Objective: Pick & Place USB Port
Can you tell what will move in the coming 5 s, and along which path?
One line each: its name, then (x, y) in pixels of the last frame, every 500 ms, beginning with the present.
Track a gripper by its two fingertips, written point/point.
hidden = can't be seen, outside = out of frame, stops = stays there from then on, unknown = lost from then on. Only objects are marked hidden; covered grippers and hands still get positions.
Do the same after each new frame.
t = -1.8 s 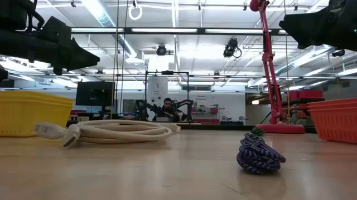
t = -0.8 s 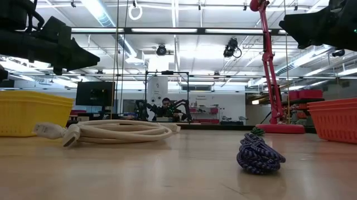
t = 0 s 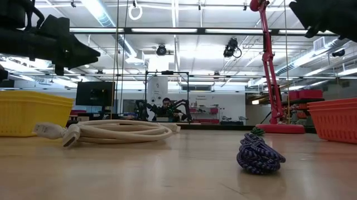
white coiled cable: hidden hidden hidden hidden hidden hidden hidden hidden hidden (145, 52) (157, 34)
robot's left gripper: (98, 60)/(100, 55) (102, 32)/(105, 29) (116, 86)/(117, 87) (99, 117)/(100, 118) (95, 122)/(95, 122) (94, 121)/(93, 122) (89, 134)/(88, 134) (92, 132)/(92, 132) (118, 111)/(118, 111) (146, 48)/(146, 47) (154, 24)/(153, 23)
robot's right gripper: outside/(289, 5) outside/(290, 0) outside outside outside outside outside outside/(274, 0) (267, 20)/(266, 23) (246, 30)/(247, 32) (206, 31)/(206, 34)

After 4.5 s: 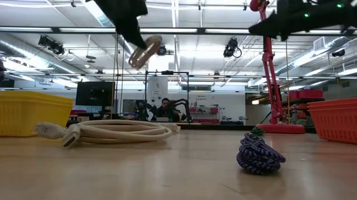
white coiled cable: (145, 52) (157, 34) (169, 16) (178, 10) (181, 13) (191, 23) (241, 53) (294, 75) (320, 76) (327, 72) (331, 74)
robot's left gripper: (146, 48)/(146, 47) (154, 24)/(153, 23) outside outside outside (165, 23)/(165, 21) (145, 37)/(145, 37) (145, 37)/(146, 37) (145, 37)/(145, 37) (144, 38)/(144, 38) (142, 40)/(143, 39)
robot's right gripper: (246, 30)/(247, 32) (206, 31)/(206, 34) (189, 10)/(187, 17) outside/(187, 3) (187, 5)/(187, 6) (194, 22)/(194, 23) (251, 50)/(251, 50) (298, 69)/(298, 69) (326, 70)/(326, 70) (324, 65)/(324, 65) (336, 64)/(335, 64)

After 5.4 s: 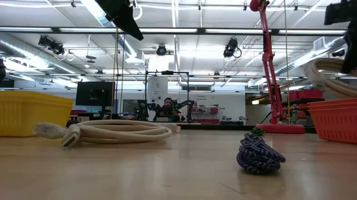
white coiled cable: (337, 78) (340, 88) (340, 92) (337, 92) (333, 93) (331, 97) stops
robot's left gripper: (142, 40)/(143, 39) (143, 40)/(143, 39) (143, 40)/(143, 39) (142, 40)/(143, 39) (142, 40)/(143, 39) (143, 40)/(143, 39) (144, 39)/(145, 39) (148, 92)/(146, 96) (144, 124)/(141, 126) (157, 110)/(154, 111) (144, 116)/(140, 116)
robot's right gripper: (347, 72)/(347, 72) outside outside outside/(356, 81) (349, 80)/(348, 78) (313, 68)/(313, 64) (230, 17)/(233, 17) (215, 32)/(217, 34) (215, 40)/(216, 42) stops

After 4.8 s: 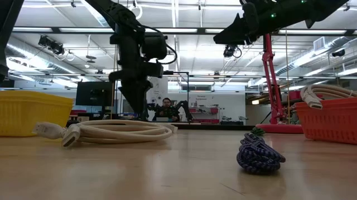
white coiled cable: (148, 128) (148, 128) (150, 127) (170, 61) (182, 25) (187, 15) (191, 13) (195, 11) (198, 9) stops
robot's left gripper: (142, 113)/(138, 114) (139, 128)/(135, 129) (141, 130)/(141, 130) (165, 63)/(165, 62) (178, 6)/(178, 6) outside outside outside outside outside outside
robot's right gripper: (214, 39)/(216, 42) (214, 38)/(215, 41) (215, 39)/(216, 41) (215, 44)/(217, 46) (212, 32)/(214, 36) (210, 16)/(212, 21) (210, 10)/(212, 15) (211, 12)/(213, 17) (211, 3)/(212, 9) (211, 3)/(211, 4) (211, 7)/(211, 8)

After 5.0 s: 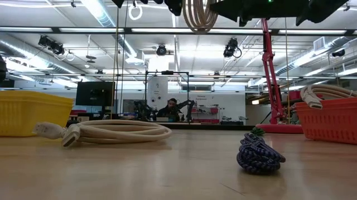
white coiled cable: (200, 9) (229, 24) (258, 39) (287, 49) (311, 53) (323, 64) (326, 78) (327, 83) (328, 88) stops
robot's left gripper: outside (177, 30)/(177, 26) (163, 45)/(163, 42) (162, 46)/(162, 43) stops
robot's right gripper: (211, 7)/(211, 8) (226, 24)/(226, 24) (278, 63)/(278, 63) (298, 56)/(298, 56) (320, 54)/(320, 54) (328, 62)/(328, 62) (333, 70)/(333, 70) (345, 77)/(343, 76) (344, 75)/(341, 74) (325, 72)/(324, 70) (262, 43)/(264, 44)

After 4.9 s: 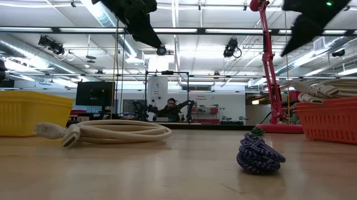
white coiled cable: (112, 132) (112, 132) (112, 132) (112, 132) (111, 132) (111, 132) (121, 123) (138, 109) (149, 65) (162, 22) (180, 14)
robot's left gripper: (161, 47)/(161, 44) (153, 50)/(151, 43) (118, 88)/(114, 79) (110, 123)/(102, 118) (114, 121)/(103, 112) (106, 126)/(95, 119) (101, 152)/(91, 151) (126, 138)/(125, 138) (148, 78)/(147, 79) (167, 29)/(168, 30) (187, 22)/(187, 23)
robot's right gripper: (279, 55)/(280, 53) (232, 21)/(233, 24) (221, 27)/(223, 29) (221, 25)/(221, 27) (223, 30)/(224, 32) (224, 30)/(224, 32) (224, 30)/(224, 32) (225, 32)/(225, 34) (228, 39)/(228, 40) (217, 3)/(215, 9) (212, 4)/(210, 10)

